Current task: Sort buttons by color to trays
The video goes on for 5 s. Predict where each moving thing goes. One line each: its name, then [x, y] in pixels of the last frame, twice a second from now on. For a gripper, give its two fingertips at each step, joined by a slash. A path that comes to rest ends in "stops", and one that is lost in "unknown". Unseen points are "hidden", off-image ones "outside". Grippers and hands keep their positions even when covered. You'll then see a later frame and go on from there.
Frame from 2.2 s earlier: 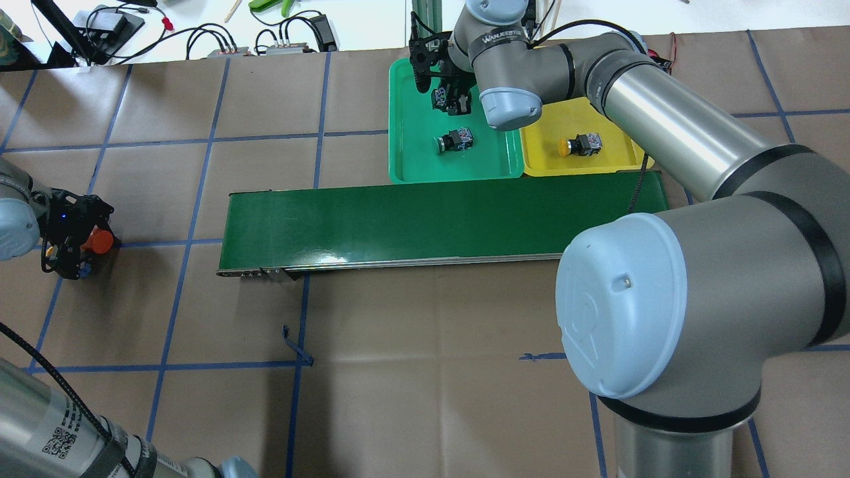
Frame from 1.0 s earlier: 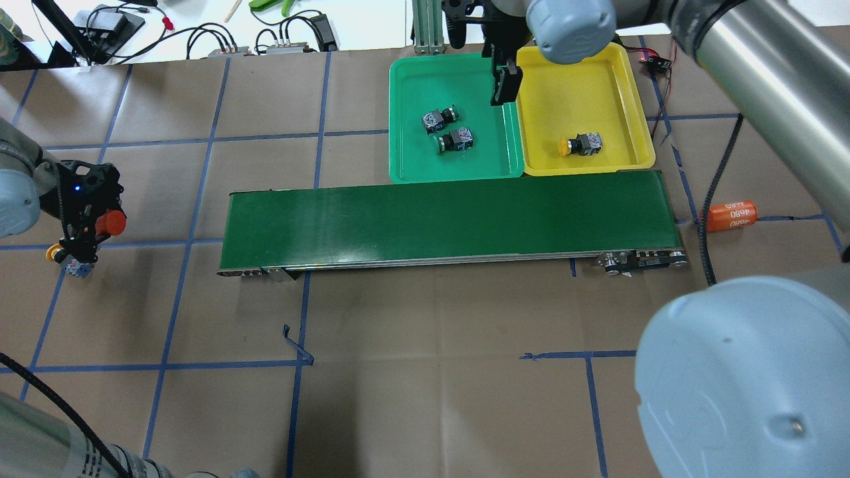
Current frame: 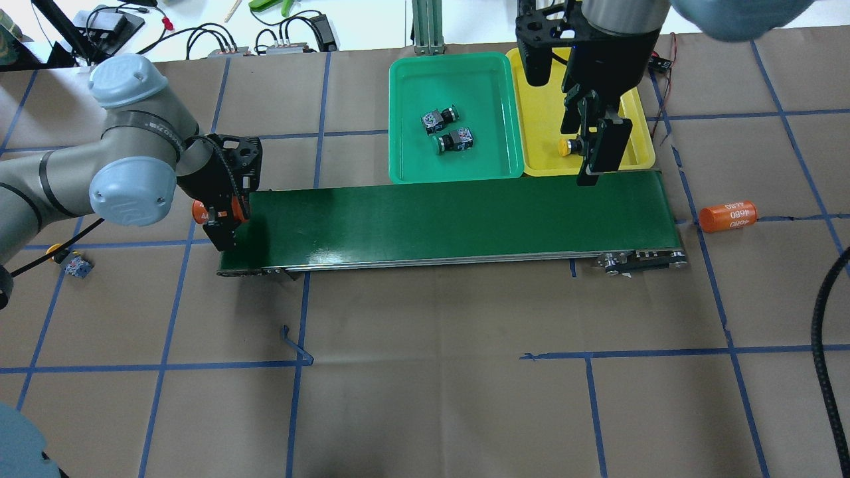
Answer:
orange cylinder: [219, 210] [247, 215] [275, 219] [303, 224] [333, 222] [362, 219] [392, 217] [420, 215] [448, 214] [474, 212] [501, 211]
yellow push button: [70, 260] [70, 260] [70, 260] [70, 260] [70, 261] [70, 262] [70, 263] [70, 265] [69, 267] [80, 254] [110, 239]
robot's left gripper: [263, 215]/[260, 240] [280, 217]/[278, 242] [279, 205]/[277, 244] [263, 195]/[261, 236] [173, 189]/[173, 231] [108, 202]/[99, 245] [84, 225]/[62, 267] [85, 244]/[56, 283] [84, 255]/[64, 283] [82, 254]/[70, 273] [131, 224]/[122, 242]
robot's right gripper: [581, 197]/[568, 148] [578, 214]/[566, 164] [575, 208]/[564, 156] [572, 206]/[561, 154] [570, 210]/[560, 158] [569, 214]/[558, 163] [568, 214]/[558, 163] [566, 207]/[556, 156] stops

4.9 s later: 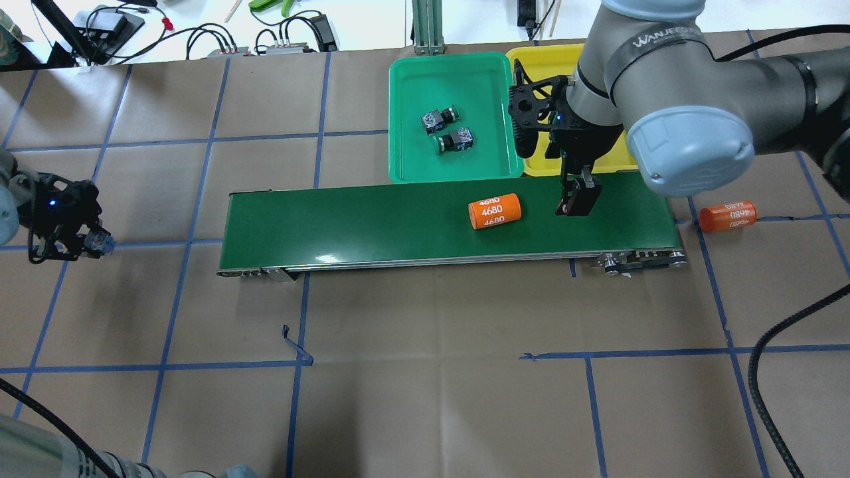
orange cylinder: [494, 211] [525, 210] [552, 209] [581, 207] [612, 205] [641, 204] [667, 202] [685, 195] [687, 184] [684, 176] [684, 175]
yellow push button: [90, 243] [189, 221] [242, 222] [273, 230] [302, 231] [328, 230] [355, 228] [383, 225] [410, 223] [436, 222] [463, 221]
robot's left gripper: [115, 231]/[106, 250] [200, 209]/[195, 228] [258, 219]/[255, 237] [262, 204]/[260, 238] [250, 196]/[269, 233] [229, 192]/[275, 219] [208, 183]/[268, 196] [207, 193]/[271, 198] [205, 191]/[270, 194] [200, 189]/[266, 191] [200, 186]/[266, 189]
robot's right gripper: [560, 210]/[552, 159] [560, 210]/[552, 159] [560, 210]/[552, 159] [560, 210]/[552, 159] [561, 210]/[552, 159] [560, 211]/[552, 160] [560, 212]/[552, 160] [560, 212]/[552, 160] [559, 212]/[551, 161] [538, 209]/[533, 161] [492, 214]/[491, 168]

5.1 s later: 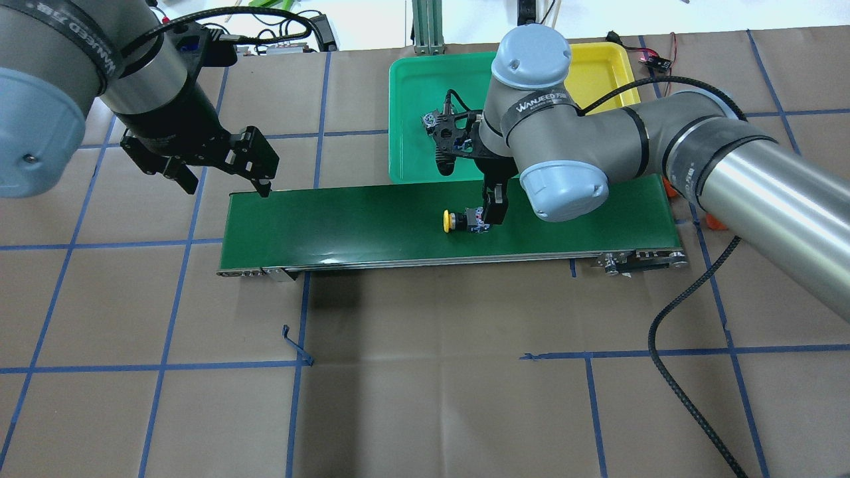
yellow push button: [466, 220] [496, 219] [516, 217] [542, 206] [576, 162] [575, 96] [576, 95] [572, 103] stops
robot's right gripper: [488, 216]/[488, 170] [486, 227]/[487, 183] [519, 228]/[517, 193] [549, 215]/[546, 196] [580, 170]/[575, 150] [573, 102]/[568, 84] [575, 102]/[571, 84] [587, 96]/[582, 55] [595, 109]/[617, 67] [602, 108]/[665, 92] [604, 135]/[680, 137]

